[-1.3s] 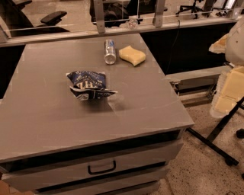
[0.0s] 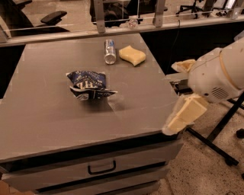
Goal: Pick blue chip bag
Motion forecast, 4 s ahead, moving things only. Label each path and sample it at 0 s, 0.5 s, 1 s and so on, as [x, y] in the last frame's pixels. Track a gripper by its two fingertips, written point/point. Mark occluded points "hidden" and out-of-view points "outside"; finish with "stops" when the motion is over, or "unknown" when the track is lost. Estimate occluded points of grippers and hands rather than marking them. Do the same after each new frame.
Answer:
blue chip bag: [89, 85] [89, 85] [89, 85] [89, 85] [89, 85] [89, 85] [89, 80] [89, 73] [93, 59]
robot gripper: [172, 66]/[166, 132] [161, 68]/[151, 131] [151, 69]/[136, 130] [137, 69]/[121, 129] [121, 68]/[103, 125] [106, 80]/[95, 110] [100, 78]/[93, 94] [99, 69]/[93, 78] [106, 54]/[100, 61]

